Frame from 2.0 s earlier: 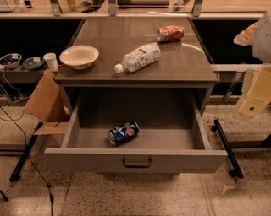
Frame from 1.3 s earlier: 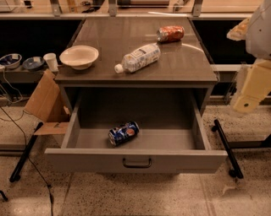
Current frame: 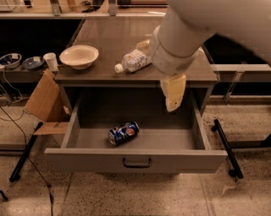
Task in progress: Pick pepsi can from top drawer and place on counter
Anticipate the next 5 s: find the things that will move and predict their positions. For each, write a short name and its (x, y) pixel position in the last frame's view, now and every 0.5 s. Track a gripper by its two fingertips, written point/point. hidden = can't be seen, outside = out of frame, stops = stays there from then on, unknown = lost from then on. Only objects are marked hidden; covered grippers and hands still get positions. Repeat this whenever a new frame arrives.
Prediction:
robot gripper with yellow fingers: (137, 46)/(170, 111) (128, 55)/(169, 112) (119, 69)/(167, 114) (111, 85)/(165, 116) (108, 97)/(162, 118) (105, 111)/(157, 128) (100, 125)/(151, 140) (96, 124)/(146, 139) (92, 124)/(141, 139) (98, 120)/(145, 136) (104, 116)/(149, 133)

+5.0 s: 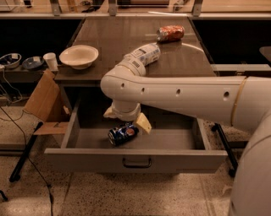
blue pepsi can: (124, 133) (124, 133) (124, 133) (124, 133) (124, 134) (123, 134) (122, 135) (123, 133) (127, 128) (121, 112) (115, 96)
robot gripper with yellow fingers: (104, 116)/(149, 133) (104, 121)/(147, 138) (102, 124)/(146, 140) (102, 124)/(145, 140) (105, 125)/(142, 139) (108, 127)/(137, 138) (112, 128)/(132, 136) (113, 127)/(133, 135) (116, 122)/(136, 130) (110, 106)/(131, 114) (105, 90)/(127, 98)

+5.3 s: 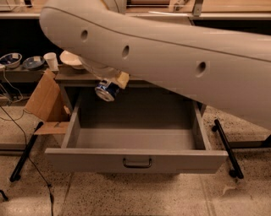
blue pepsi can: (112, 85) (114, 74) (122, 70) (135, 70) (154, 68) (159, 61) (169, 61) (177, 65) (180, 67) (175, 65) (171, 65)
robot gripper with yellow fingers: (101, 79)/(123, 88) (102, 69)/(124, 78) (110, 65)/(132, 74) (124, 64)/(145, 74) (143, 62)/(163, 73) (148, 54)/(169, 66) (157, 54)/(177, 66) (166, 58)/(185, 71) (169, 59)/(187, 74) (166, 53)/(189, 74) (160, 42)/(195, 83)

